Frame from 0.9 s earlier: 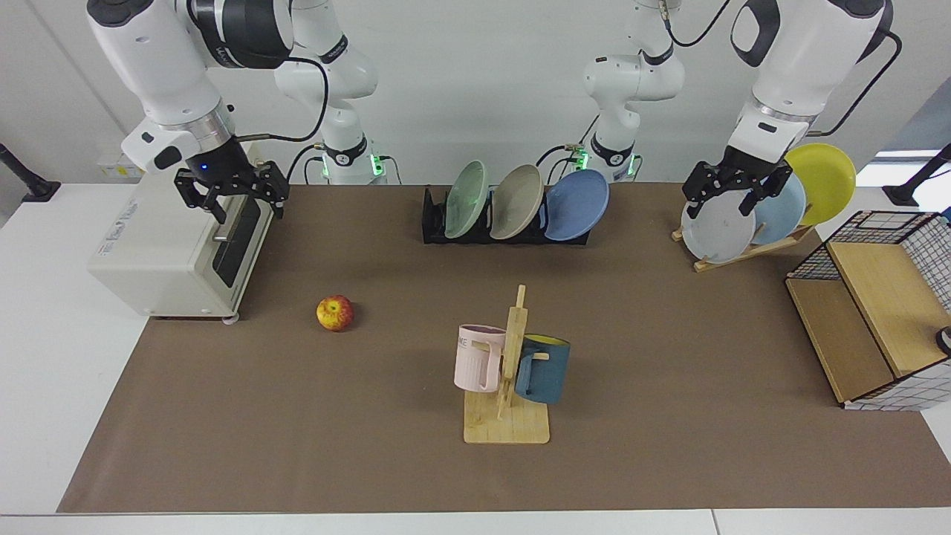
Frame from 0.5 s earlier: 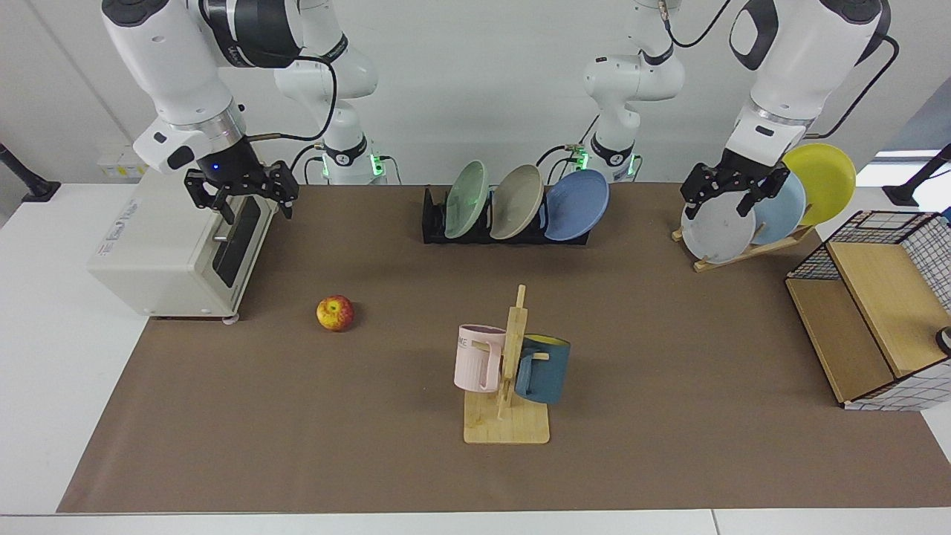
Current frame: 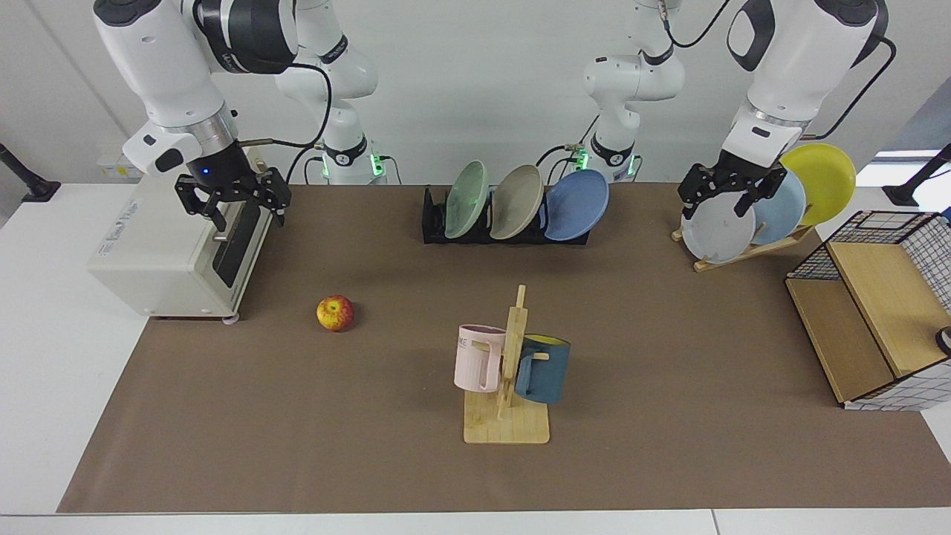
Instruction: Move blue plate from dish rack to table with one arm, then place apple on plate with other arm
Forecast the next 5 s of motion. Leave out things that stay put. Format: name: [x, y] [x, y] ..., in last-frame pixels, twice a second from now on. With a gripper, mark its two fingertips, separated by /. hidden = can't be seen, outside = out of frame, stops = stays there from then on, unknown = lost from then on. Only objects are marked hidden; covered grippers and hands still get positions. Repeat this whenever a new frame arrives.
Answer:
blue plate: [575, 205] [575, 205] [575, 205] [575, 205] [575, 205] [576, 205] [583, 208] [591, 262] [549, 283] [505, 287] [498, 284]
red-yellow apple: [336, 312] [336, 312] [336, 312] [336, 312] [336, 312] [336, 312] [336, 312] [333, 311] [320, 303] [302, 280] [296, 269]
robot's left gripper: [688, 215]/[736, 213] [641, 202]/[689, 197] [599, 188]/[640, 179] [595, 200]/[633, 192] [592, 207]/[622, 203] [607, 201]/[610, 200] [612, 187]/[615, 186] [633, 240]/[636, 239] [590, 263]/[593, 262] [537, 273]/[539, 273] [533, 271]/[535, 271]
robot's right gripper: [226, 229]/[280, 225] [239, 261]/[291, 256] [280, 287]/[327, 285] [301, 309]/[344, 307] [310, 318]/[351, 317] [314, 323]/[353, 322] [314, 325]/[354, 324] [321, 322]/[351, 321] [311, 313]/[343, 313] [289, 291]/[324, 291] [285, 279]/[320, 280]

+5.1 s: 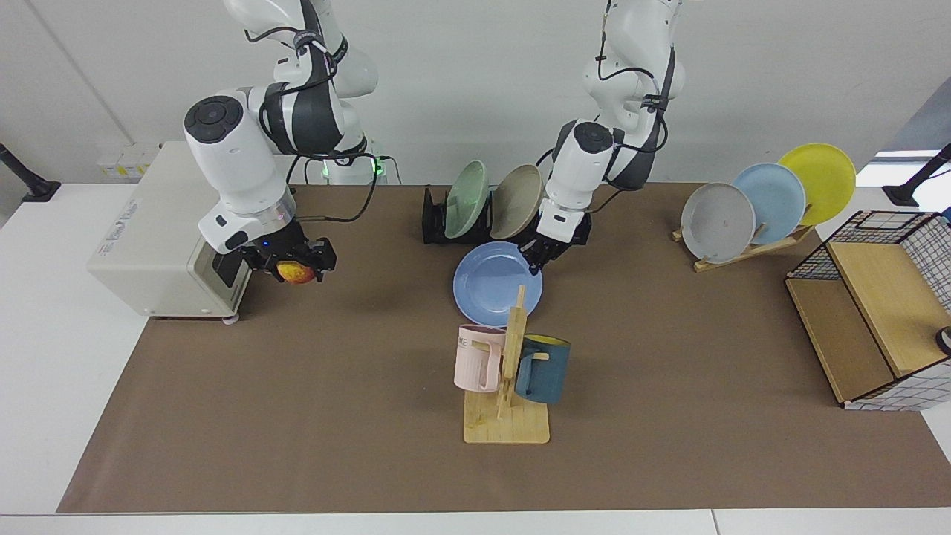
red-yellow apple: [296, 267] [297, 267] [300, 267] [322, 263] [371, 254] [433, 247] [480, 262] [498, 274] stops
robot's left gripper: [533, 271]/[535, 271] [537, 276]/[539, 275] [531, 281]/[550, 277] [544, 279]/[580, 271] [611, 249]/[653, 243] [677, 213]/[723, 210] [692, 211]/[739, 208] stops
robot's right gripper: [285, 279]/[320, 280] [287, 280]/[322, 280] [287, 280]/[323, 280] [310, 274]/[345, 276] [356, 264]/[390, 268] [420, 257]/[452, 263] [466, 271]/[495, 277] [484, 281]/[511, 288] [478, 283]/[514, 292] [453, 273]/[492, 282] [350, 270]/[395, 272]

